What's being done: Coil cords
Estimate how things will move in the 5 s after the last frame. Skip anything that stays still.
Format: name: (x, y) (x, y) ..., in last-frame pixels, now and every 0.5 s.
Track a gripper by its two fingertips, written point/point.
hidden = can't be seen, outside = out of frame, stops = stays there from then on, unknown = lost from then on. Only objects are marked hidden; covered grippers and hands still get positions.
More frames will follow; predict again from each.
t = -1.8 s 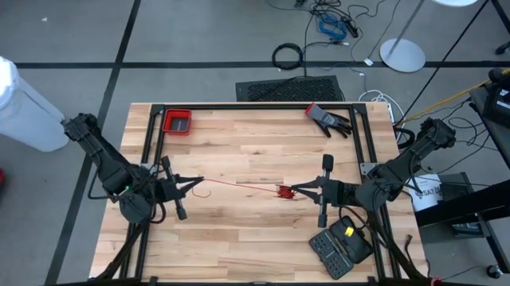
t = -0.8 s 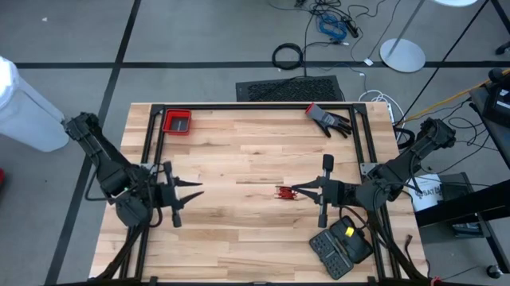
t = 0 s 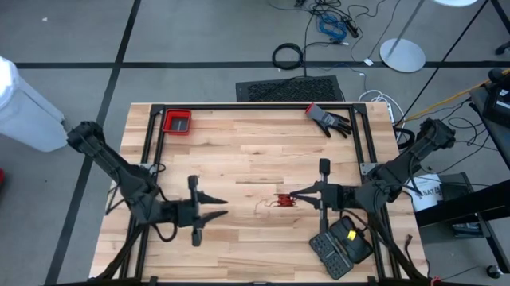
spool of red wire: (285, 200) (277, 202) (268, 204) (265, 205) (265, 205) (265, 205) (265, 203) (261, 198) (240, 204) (235, 207) (234, 209)
robot's left gripper: (227, 203)/(228, 212) (246, 212)/(246, 221) (250, 216)/(249, 225) (253, 209)/(253, 218) (259, 208)/(259, 216) (258, 208)/(259, 215) (258, 209)/(258, 209) (255, 207)/(255, 207) (231, 212)/(231, 212) (224, 218)/(224, 218) (224, 218)/(224, 218)
robot's right gripper: (290, 194)/(290, 194) (282, 199)/(282, 199) (270, 200)/(270, 200) (270, 199)/(270, 199) (270, 199)/(270, 199) (270, 199)/(270, 199) (270, 198)/(270, 198) (274, 191)/(275, 185) (261, 202)/(261, 192) (233, 207)/(233, 197) (228, 211)/(227, 201)

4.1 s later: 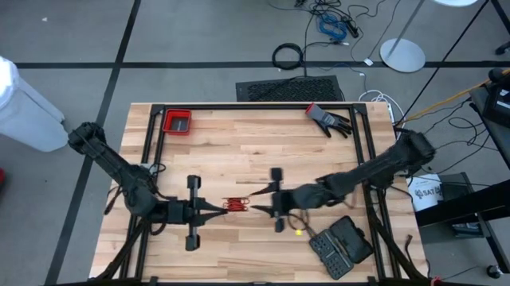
spool of red wire: (236, 205) (235, 207) (234, 209) (233, 211) (233, 211) (225, 209) (221, 209) (222, 210) (227, 206) (232, 212) (238, 220)
robot's left gripper: (228, 213)/(228, 213) (224, 218)/(224, 218) (224, 218)/(224, 218) (224, 218)/(224, 218) (224, 218)/(224, 218) (218, 219)/(218, 219) (212, 215)/(212, 215) (213, 216)/(213, 216) (217, 215)/(217, 216) (224, 221)/(224, 221) (235, 226)/(235, 226)
robot's right gripper: (253, 204)/(253, 194) (231, 207)/(231, 198) (227, 210)/(226, 202) (228, 212)/(227, 208) (227, 212)/(227, 211) (229, 205)/(229, 205) (239, 205)/(239, 205) (259, 214)/(259, 214) (263, 221)/(263, 221) (261, 223)/(261, 223) (260, 217)/(260, 217)

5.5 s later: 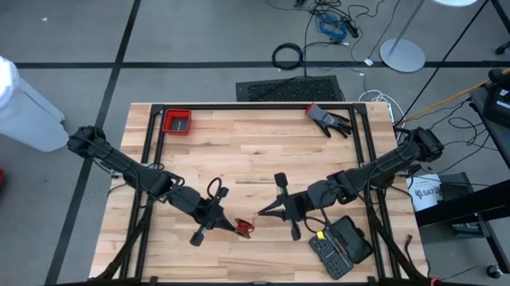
spool of red wire: (244, 228) (246, 229) (249, 232) (253, 242) (255, 240) (254, 242) (252, 247) (249, 250) (250, 238) stops
robot's left gripper: (234, 230)/(234, 230) (236, 230)/(235, 231) (237, 233)/(237, 233) (243, 241)/(243, 241) (244, 241)/(244, 241) (245, 240)/(244, 240) (240, 248)/(240, 248) (235, 255)/(235, 255) (239, 238)/(239, 238) stops
robot's right gripper: (259, 213)/(259, 213) (254, 210)/(254, 210) (251, 211)/(251, 211) (251, 217)/(251, 217) (252, 218)/(252, 218) (252, 219)/(251, 218) (250, 214)/(248, 208) (252, 217)/(250, 210) (258, 226)/(255, 216) (257, 221)/(254, 210) (259, 223)/(256, 212)

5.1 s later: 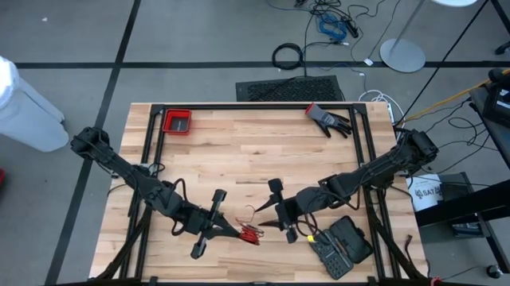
spool of red wire: (250, 234) (250, 234) (250, 234) (250, 234) (250, 234) (250, 234) (251, 232) (252, 225) (249, 221) (244, 214) (243, 209)
robot's left gripper: (239, 237)/(239, 237) (240, 237)/(239, 237) (240, 237)/(240, 237) (240, 237)/(240, 237) (240, 237)/(240, 237) (240, 237)/(240, 237) (240, 237)/(240, 237) (241, 234)/(241, 234) (242, 224)/(242, 224) (233, 220)/(233, 220) (234, 213)/(234, 214)
robot's right gripper: (259, 223)/(255, 212) (257, 223)/(254, 212) (252, 220)/(250, 212) (251, 219)/(250, 214) (253, 224)/(251, 217) (254, 226)/(252, 220) (257, 224)/(255, 219) (257, 221)/(257, 221) (265, 218)/(265, 218) (282, 216)/(282, 216) (290, 223)/(290, 223)

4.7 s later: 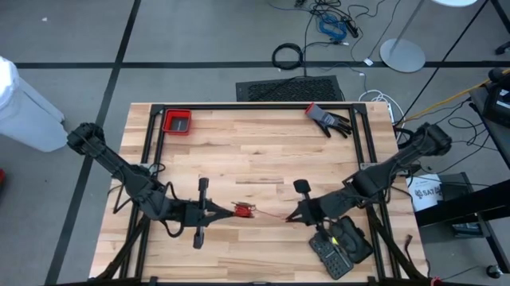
spool of red wire: (243, 211) (243, 209) (246, 211) (249, 218) (254, 225) (260, 233) (261, 237) (259, 241) (258, 242) (254, 229) (252, 220)
robot's left gripper: (234, 216)/(234, 216) (234, 213)/(234, 213) (237, 214)/(237, 214) (238, 220)/(238, 220) (245, 228)/(245, 228) (251, 236)/(251, 236) (249, 239)/(249, 239) (248, 241)/(248, 241) (246, 244)/(246, 244) (245, 231)/(245, 231) (241, 221)/(241, 221)
robot's right gripper: (286, 221)/(286, 221) (292, 222)/(292, 222) (287, 218)/(287, 218) (280, 219)/(280, 219) (268, 217)/(268, 217) (256, 215)/(256, 215) (253, 220)/(253, 220) (246, 219)/(246, 219) (246, 222)/(246, 222) (249, 222)/(249, 222) (256, 219)/(256, 219)

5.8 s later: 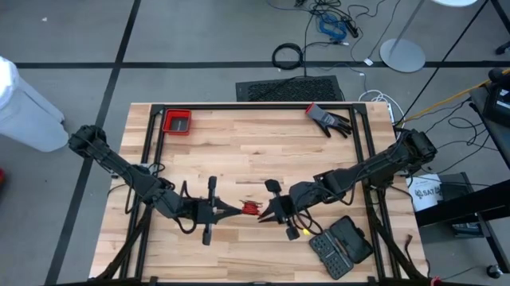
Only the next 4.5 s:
robot's right gripper: (259, 221)/(258, 219) (274, 219)/(273, 214) (274, 214)/(273, 207) (264, 207)/(264, 200) (261, 207)/(260, 200) (259, 206)/(258, 199) (259, 210)/(258, 205) (259, 207)/(259, 207) (259, 204)/(259, 204) (260, 200)/(260, 200)

